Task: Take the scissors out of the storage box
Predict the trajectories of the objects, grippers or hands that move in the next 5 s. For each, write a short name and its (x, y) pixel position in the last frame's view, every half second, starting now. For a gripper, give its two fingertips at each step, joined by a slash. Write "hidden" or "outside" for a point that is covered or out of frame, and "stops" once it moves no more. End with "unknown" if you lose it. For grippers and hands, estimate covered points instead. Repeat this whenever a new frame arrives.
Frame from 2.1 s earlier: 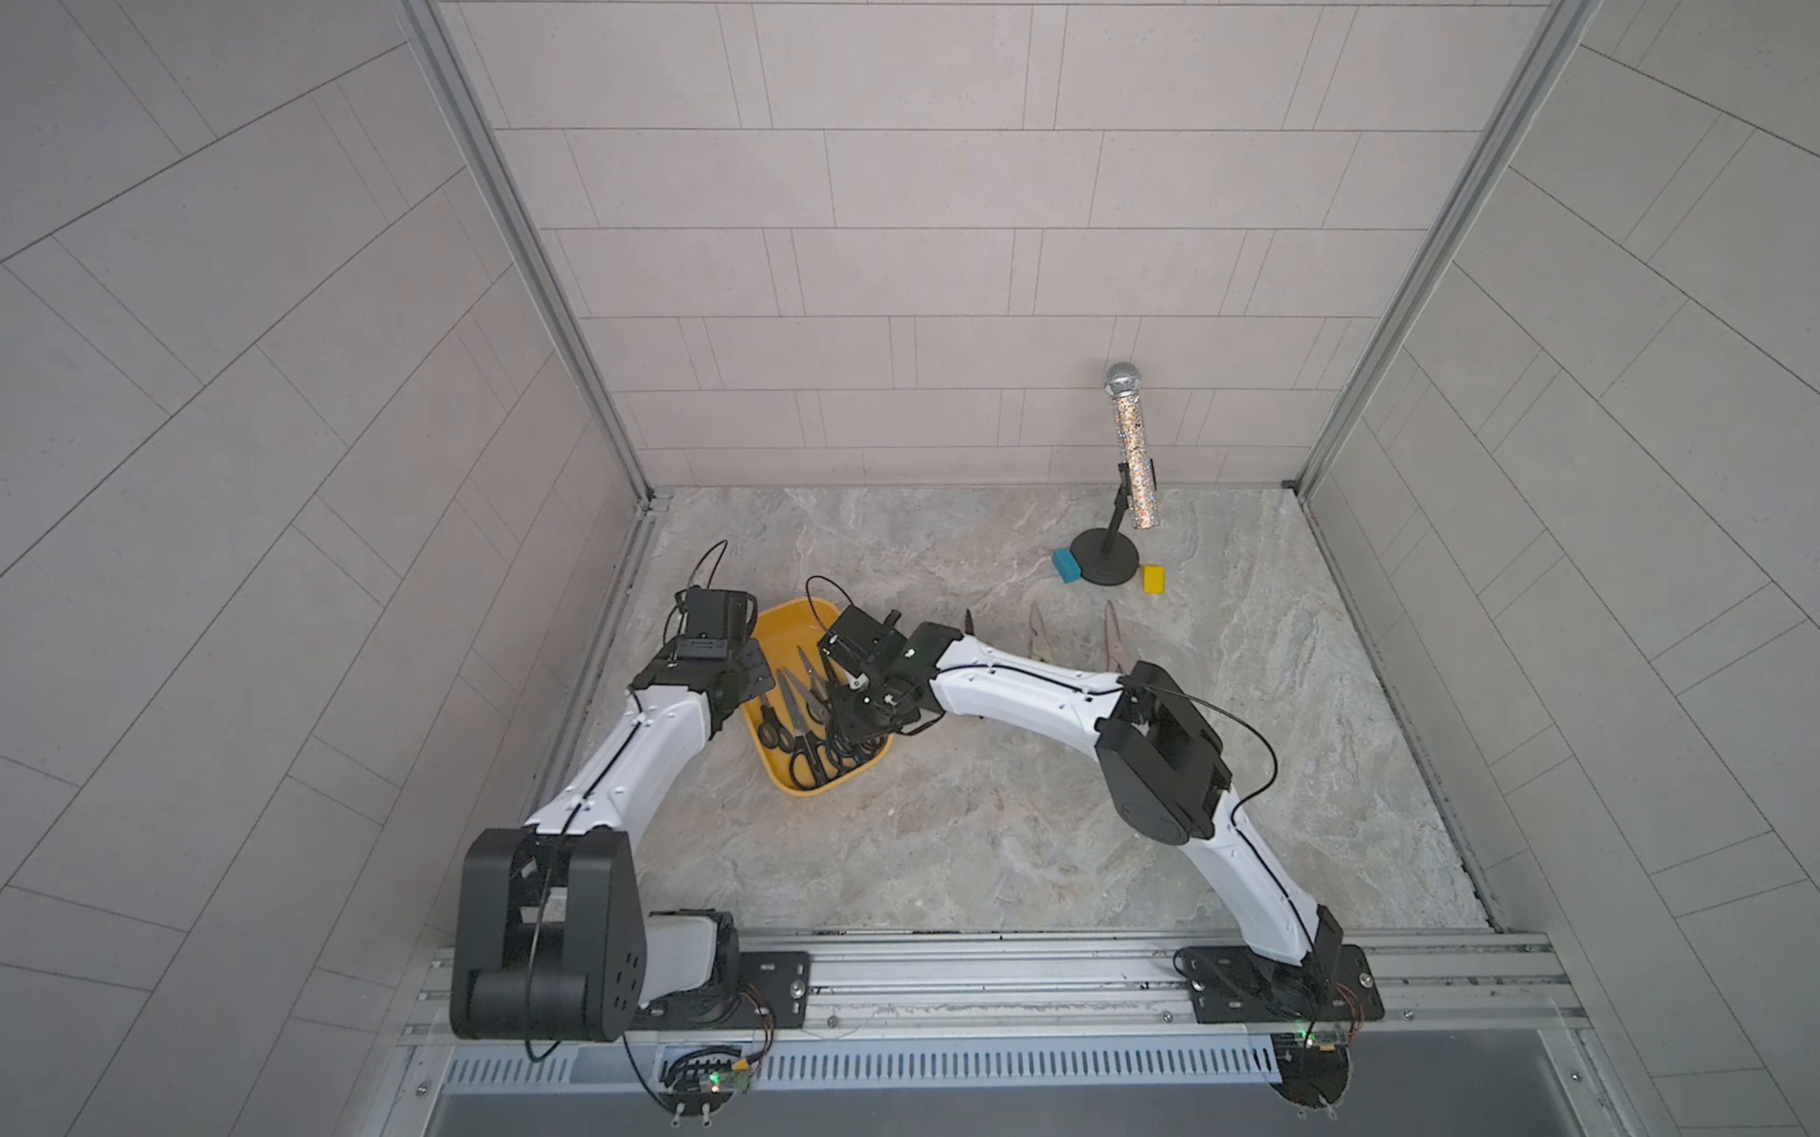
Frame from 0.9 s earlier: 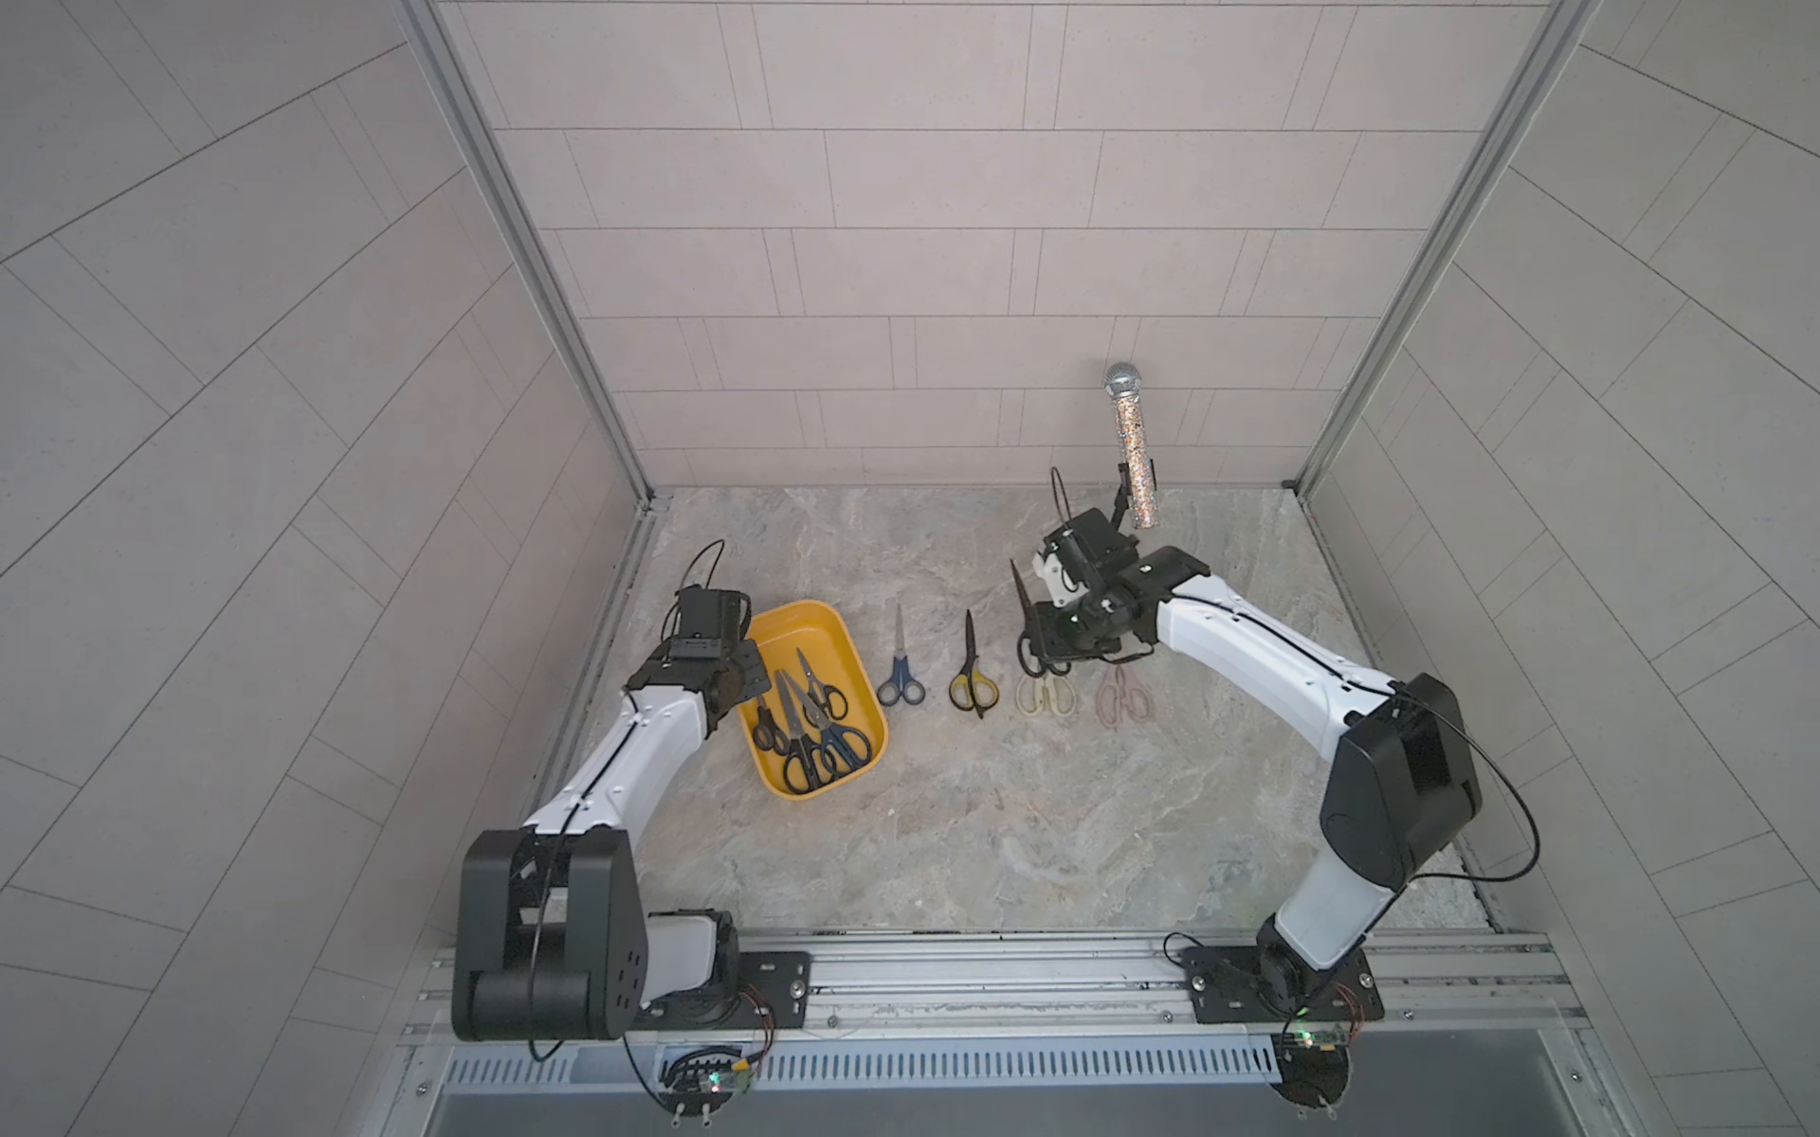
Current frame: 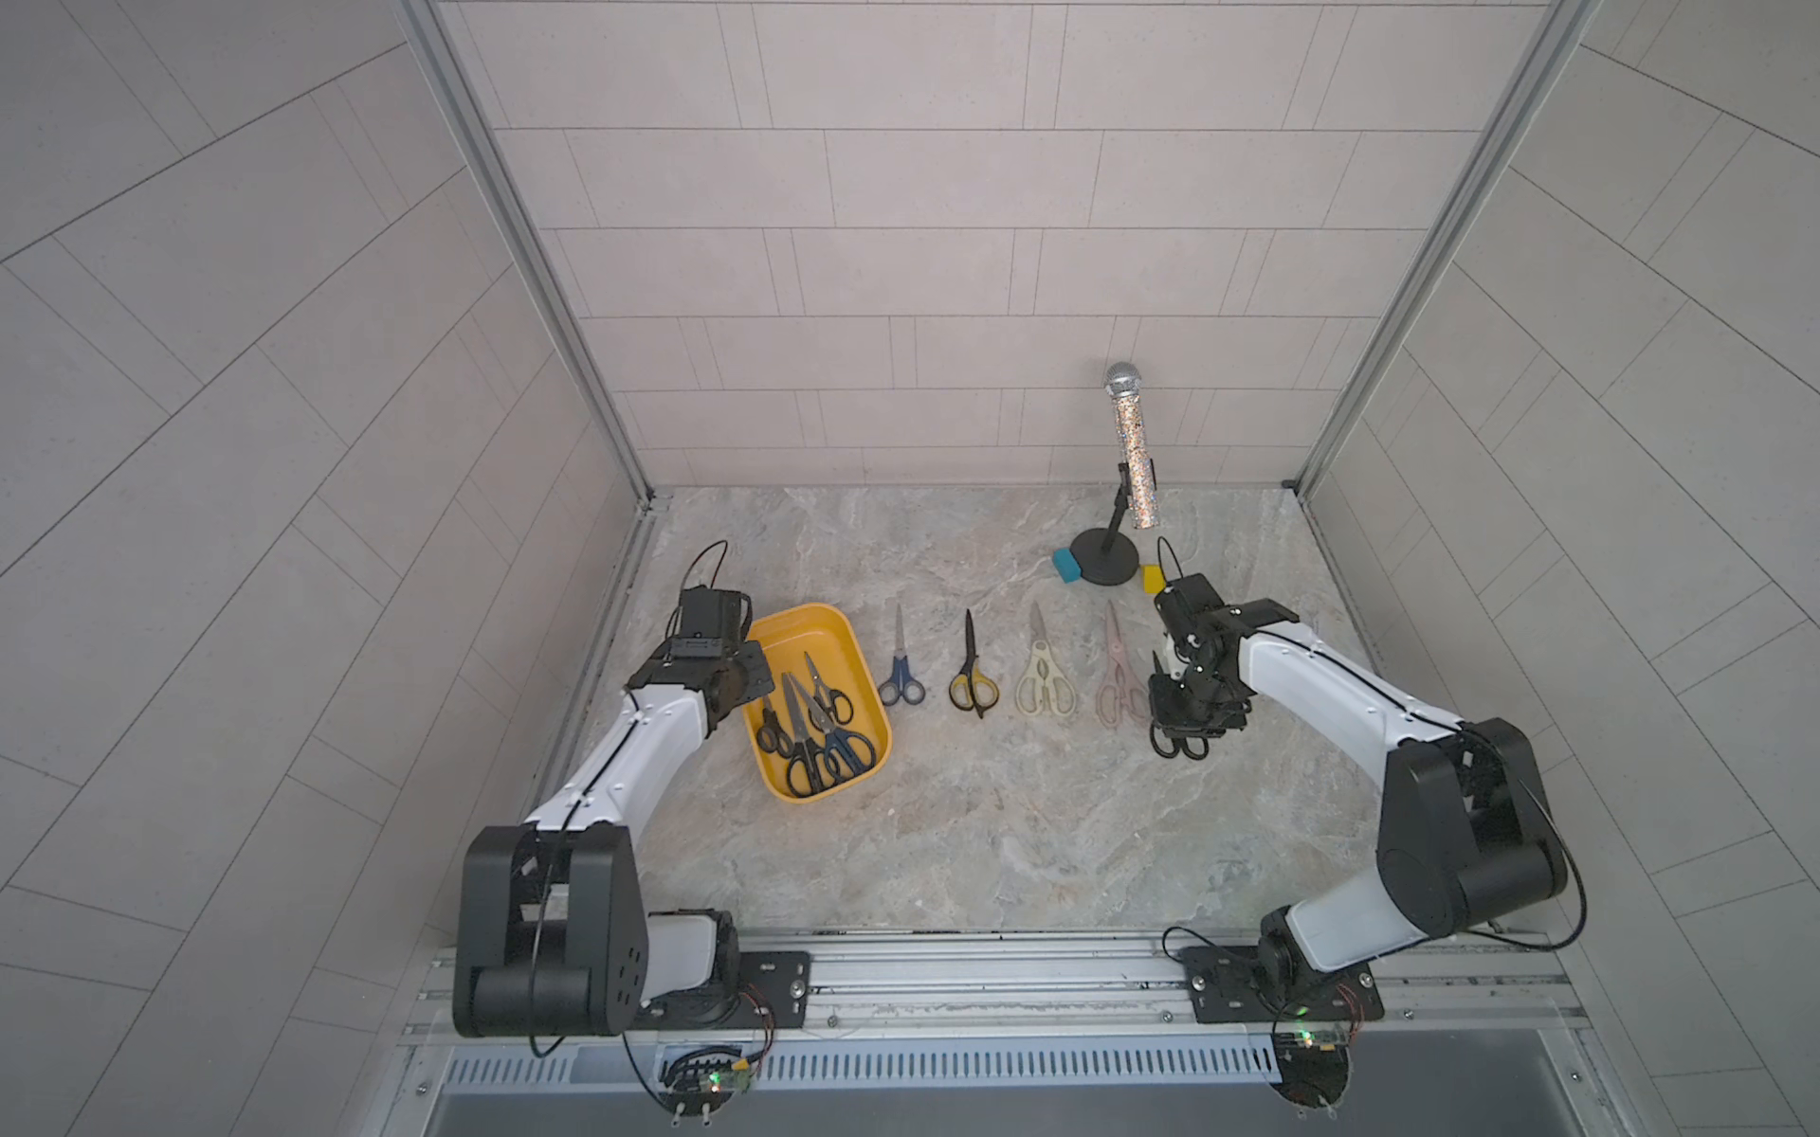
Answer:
large all-black scissors: (1172, 711) (1148, 775) (1143, 793) (1140, 793) (1140, 793) (1140, 793) (1140, 793) hidden hidden (1140, 793) (1140, 793)
large scissors with blue-grey handles: (833, 731) (832, 732) (828, 736) (828, 736) (828, 736) (828, 736) (828, 736) (828, 736) (828, 734) (847, 698) (922, 705)
right gripper: (1166, 716)/(1180, 713) (1141, 783)/(1156, 781) (1133, 801)/(1150, 798) (1111, 790)/(1137, 787) (976, 767)/(1001, 762) (842, 745)/(864, 736) (823, 748)/(846, 739) (819, 748)/(842, 739) (822, 745)/(836, 739) (842, 712)/(856, 706) (918, 715)/(933, 710)

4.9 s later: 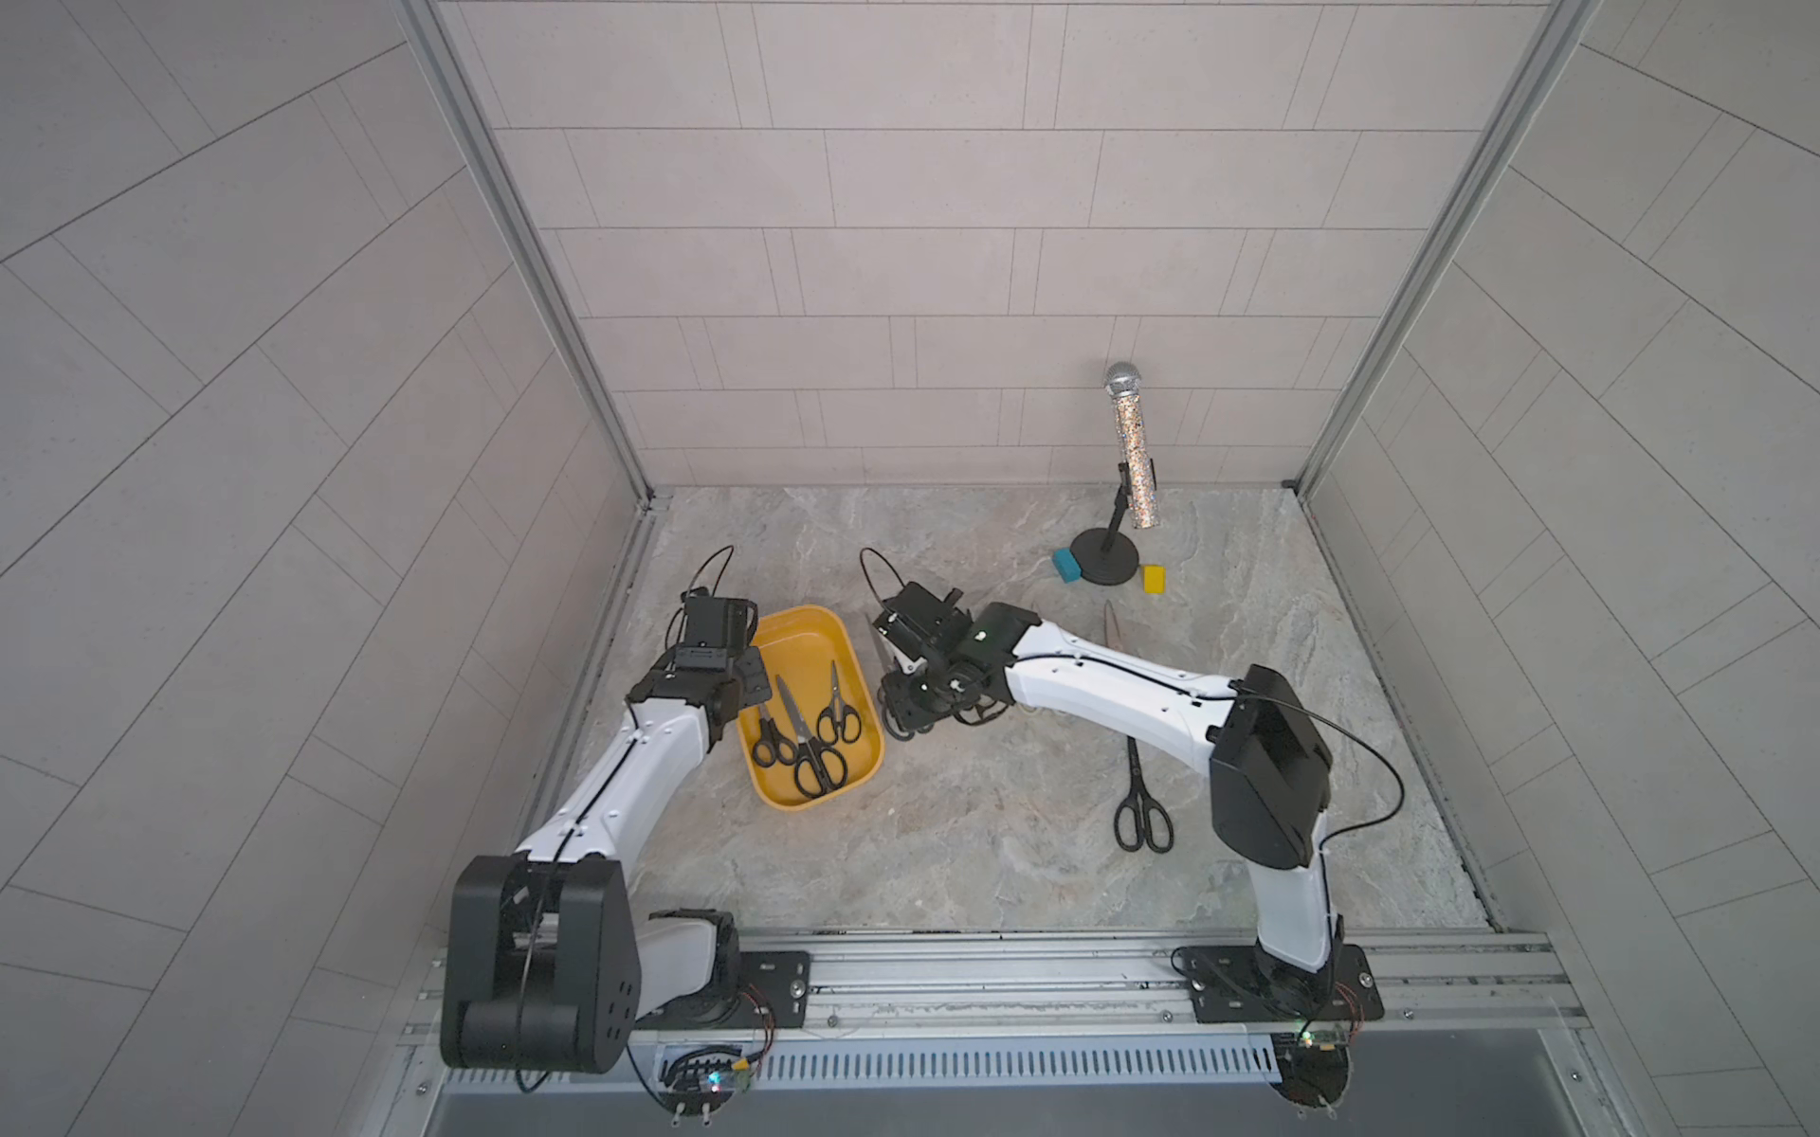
large scissors with blue-grey handles: (896, 691) (1026, 760) (1054, 791) stops
right gripper: (893, 702)/(907, 696) (1021, 769)/(1035, 766) (1048, 799)/(1064, 796) (1029, 792)/(1055, 789) (973, 742)/(998, 739) (867, 720)/(890, 715) (816, 749)/(839, 741) (799, 763)/(822, 754) (798, 756)/(816, 751) (803, 745)/(817, 742) (810, 733)/(825, 731)

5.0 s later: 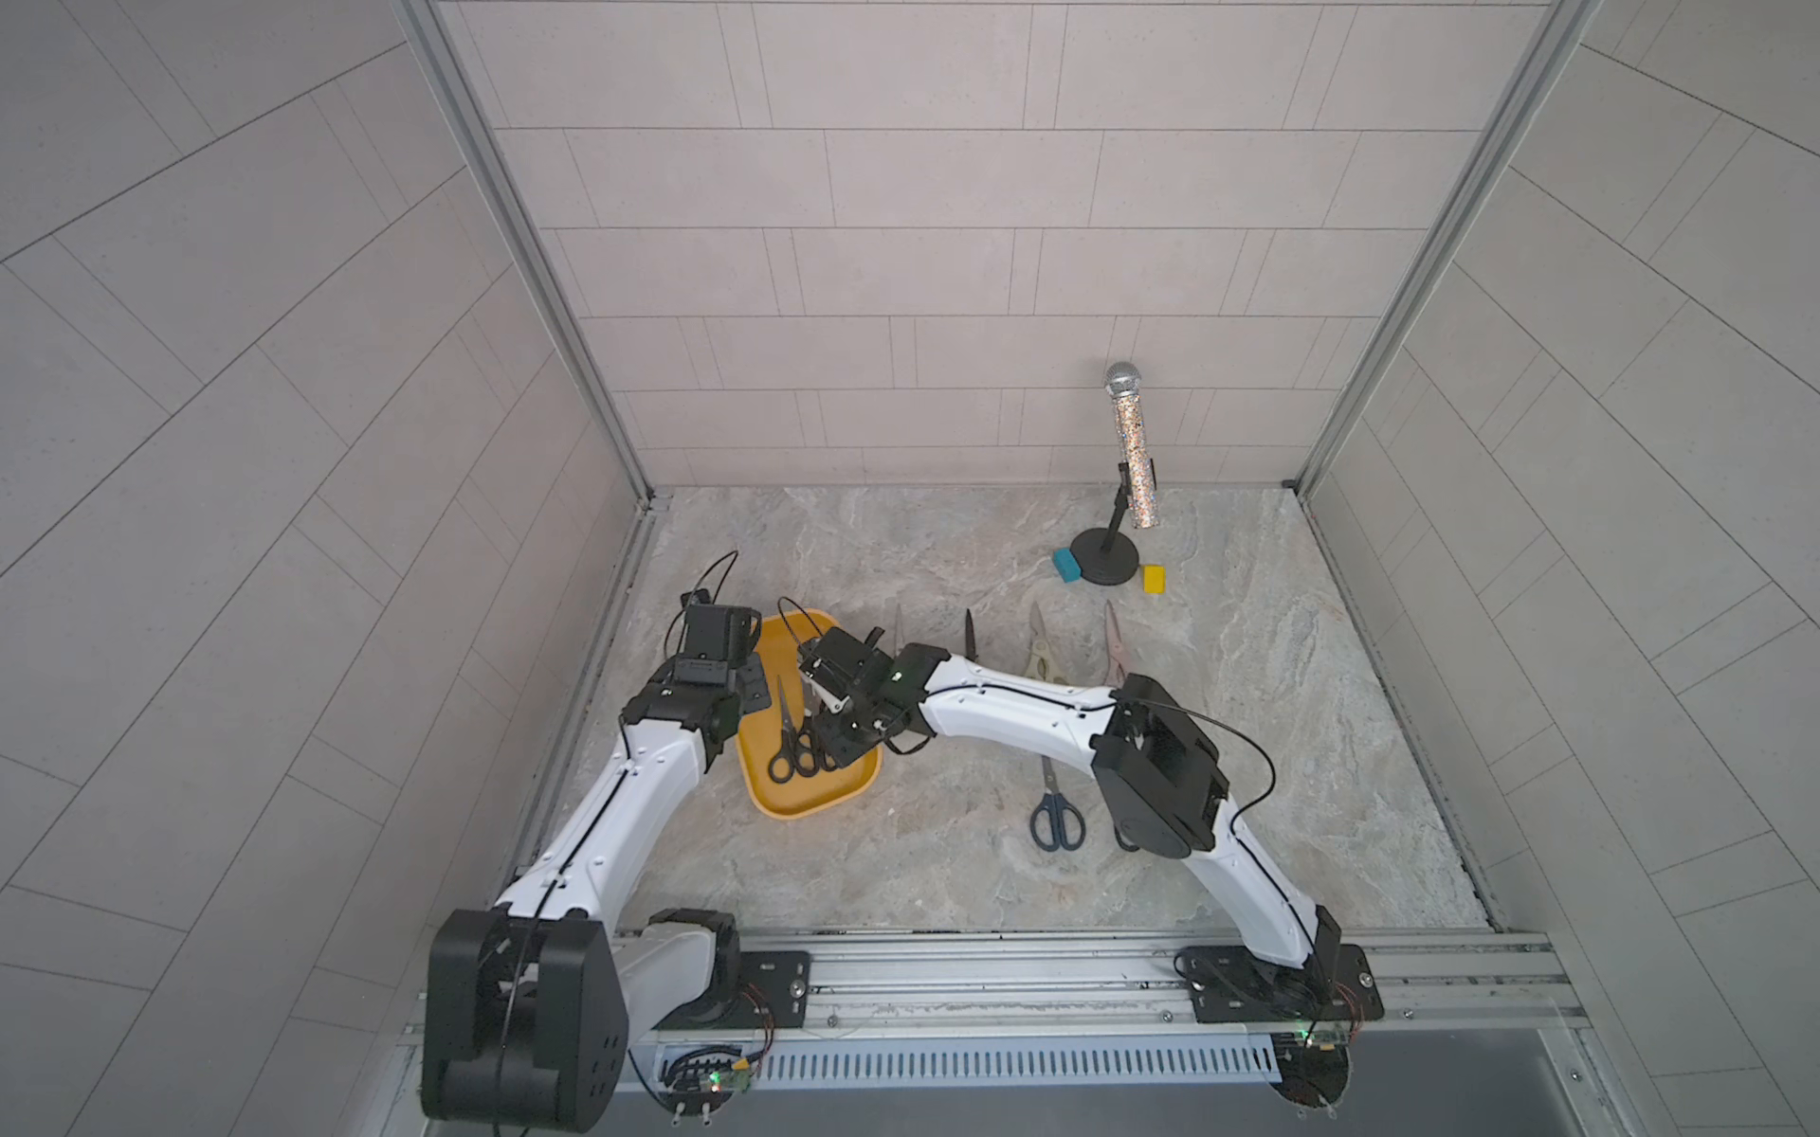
long steel scissors with black handles: (816, 719) (825, 713) (888, 702) (989, 788) (991, 809) stops
right gripper: (810, 733)/(825, 731) (822, 728)/(836, 725) (890, 717)/(904, 715) (986, 799)/(1000, 796) (985, 812)/(1003, 809) (967, 804)/(992, 802) (864, 750)/(887, 745) (816, 765)/(839, 756) (813, 764)/(834, 756) (810, 762)/(828, 756) (804, 747)/(818, 741)

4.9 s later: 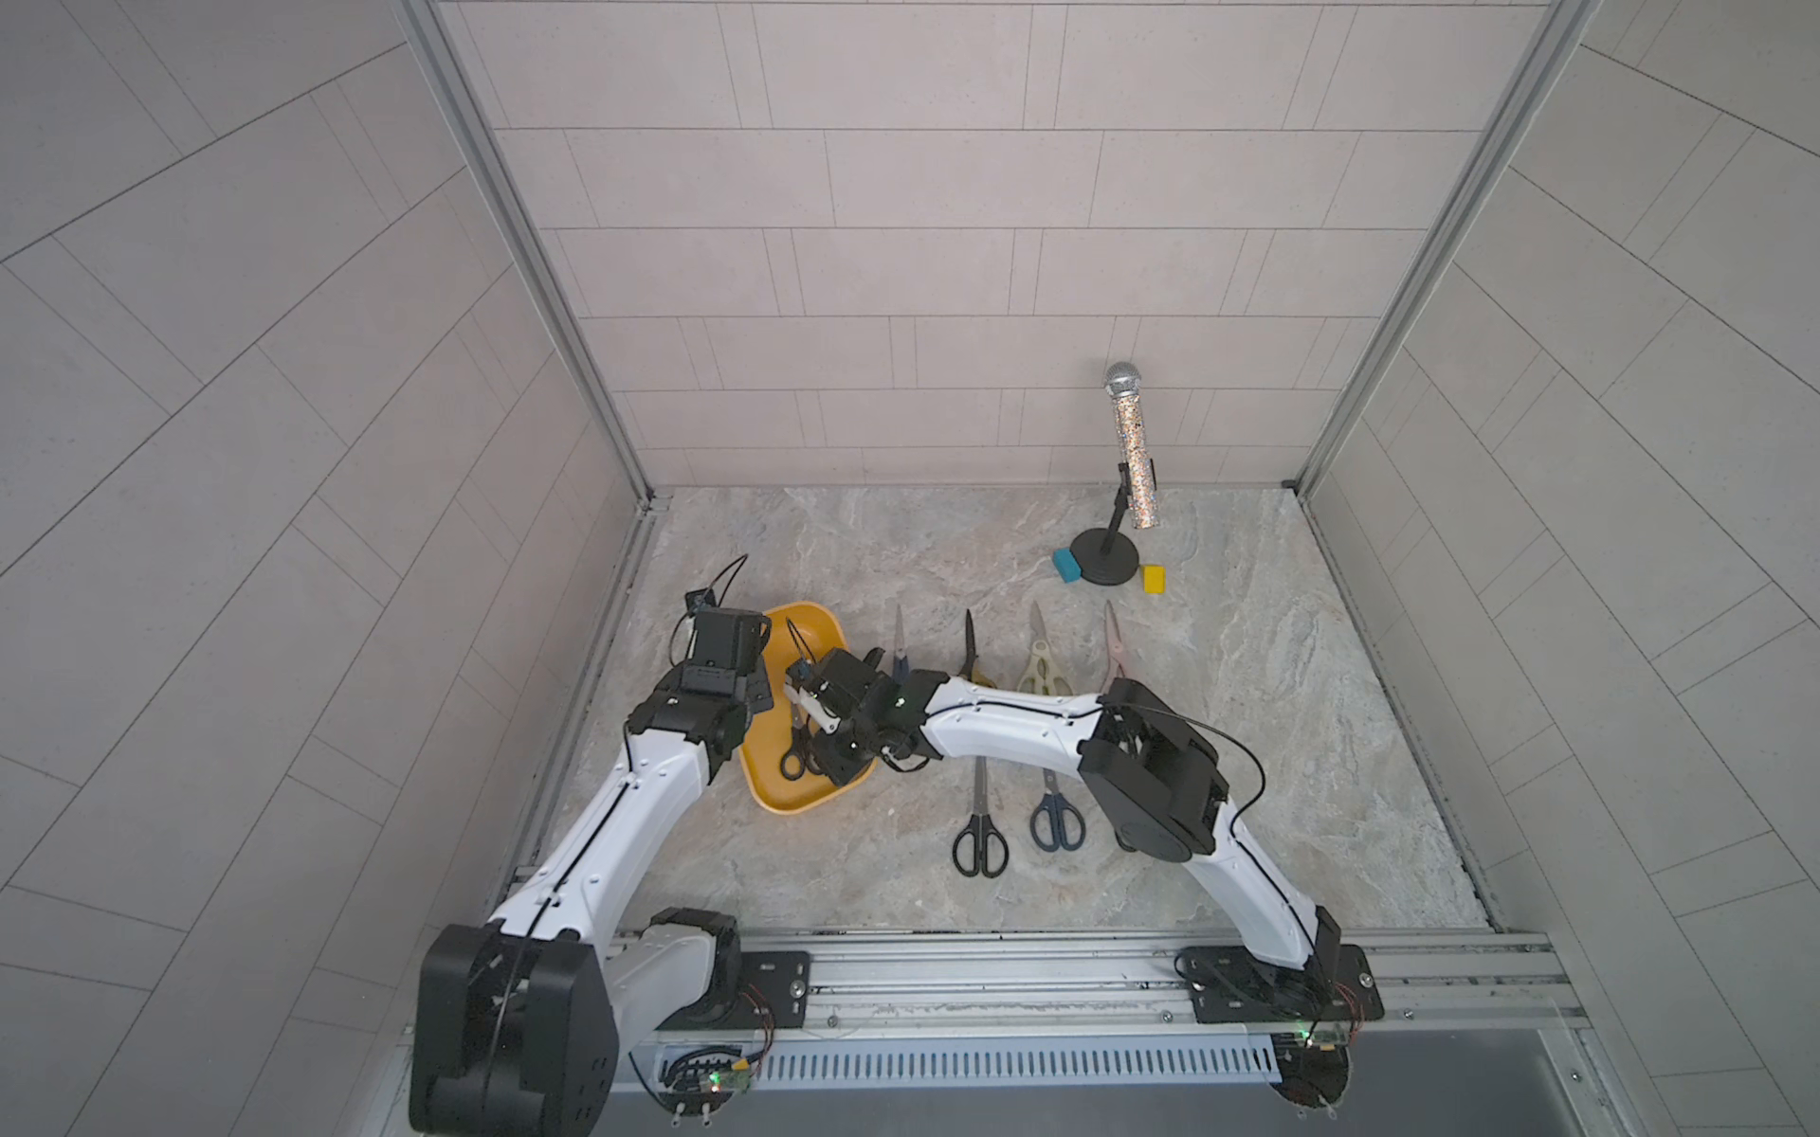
medium scissors with round black handles: (799, 736) (810, 733) (824, 733) (870, 694) (908, 776) (904, 796) stops
right gripper: (802, 748)/(816, 742) (813, 745)/(828, 739) (829, 745)/(844, 739) (873, 708)/(887, 702) (908, 787)/(922, 784) (901, 807)/(916, 804) (893, 799)/(916, 796) (805, 759)/(828, 753) (803, 761)/(826, 757) (801, 757)/(821, 754) (799, 746)/(814, 743)

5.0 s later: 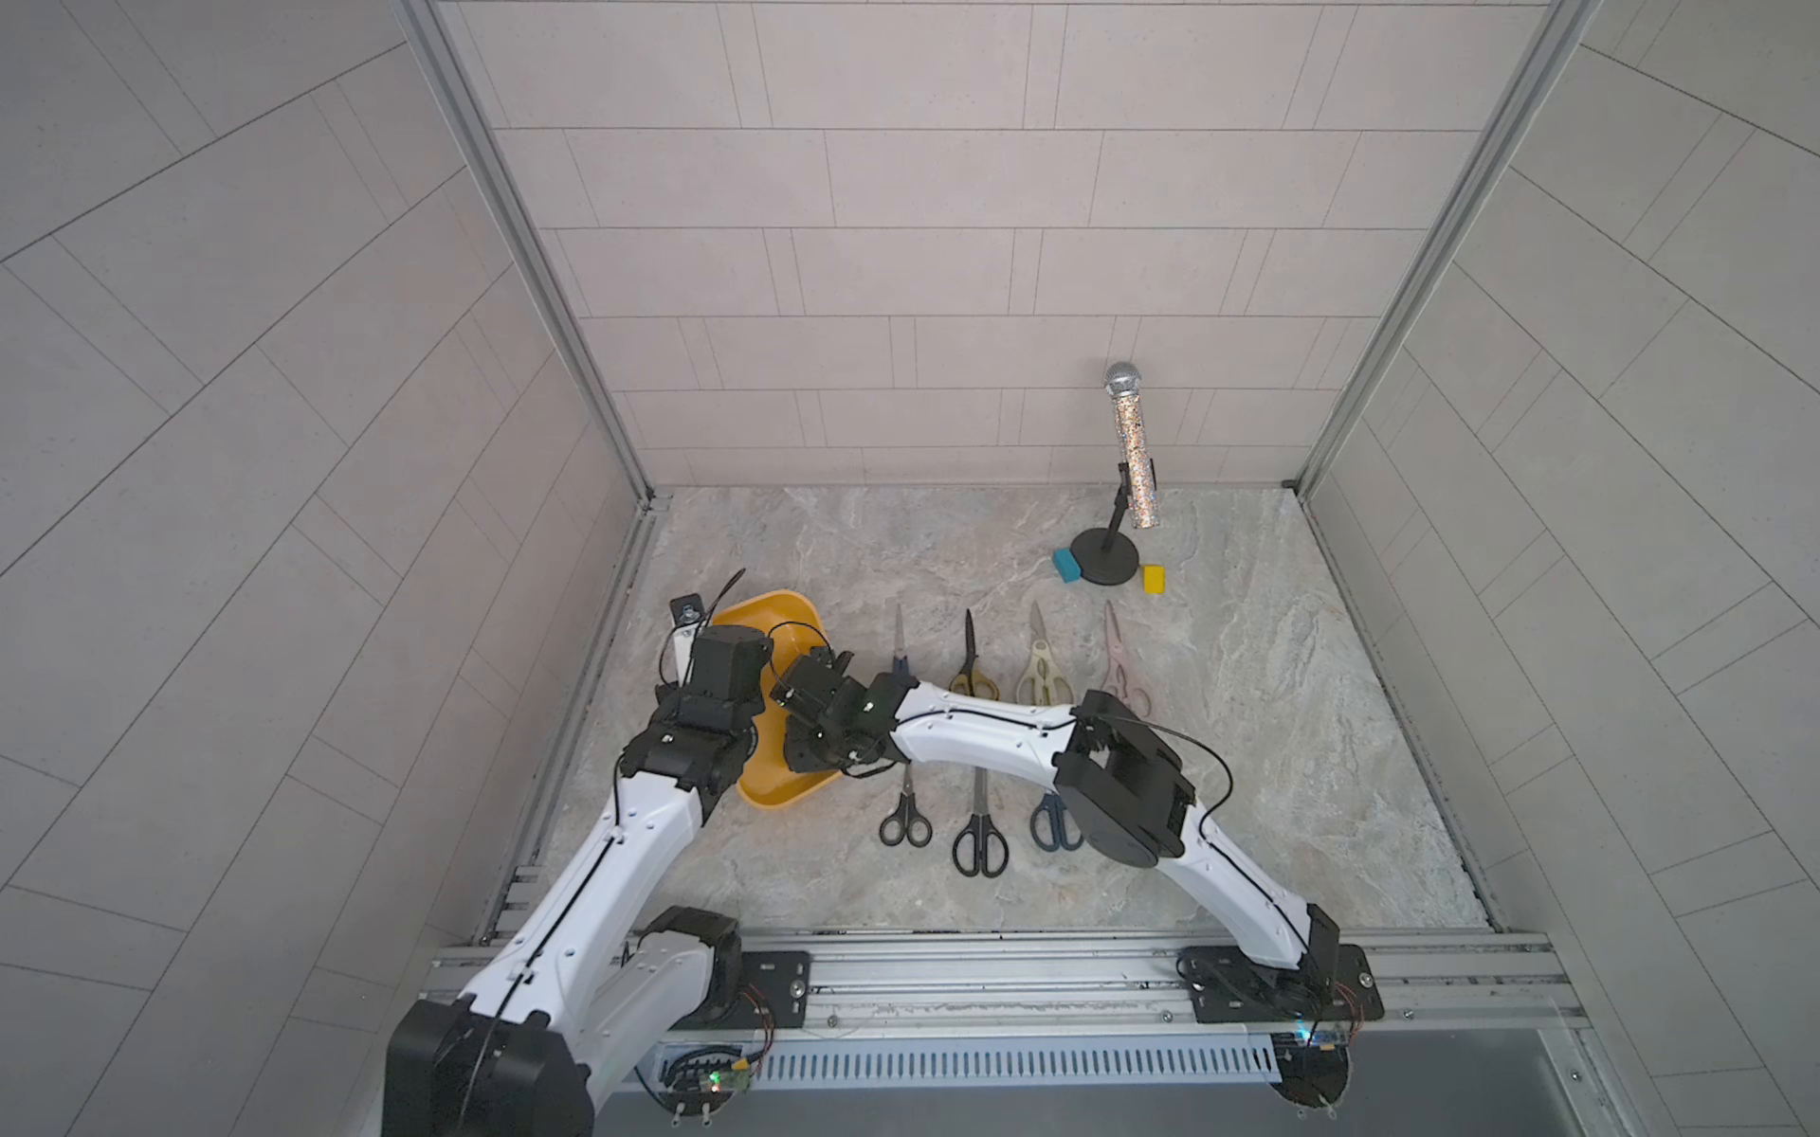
yellow storage box: (779, 699) (789, 707) (791, 710) (768, 691) (762, 672) (771, 659) stops
small black-handled scissors: (808, 733) (815, 723) (821, 707) (876, 680) (932, 696) (931, 717) (884, 767) (850, 797) stops
left gripper: (739, 708)/(728, 713) (747, 713)/(736, 718) (745, 716)/(734, 722) (723, 687)/(712, 692) (713, 662)/(702, 671) (719, 639)/(704, 638) (725, 629)/(695, 593) (744, 652)/(711, 611) (753, 661)/(720, 617) (765, 660)/(739, 611) (774, 686)/(757, 635)
right gripper: (799, 745)/(813, 742) (809, 735)/(823, 732) (815, 719)/(830, 716) (873, 692)/(887, 689) (926, 707)/(940, 704) (925, 728)/(939, 725) (878, 775)/(892, 772) (844, 803)/(859, 801) (829, 813)/(849, 810) (918, 756)/(943, 753) (1117, 686)/(1200, 676)

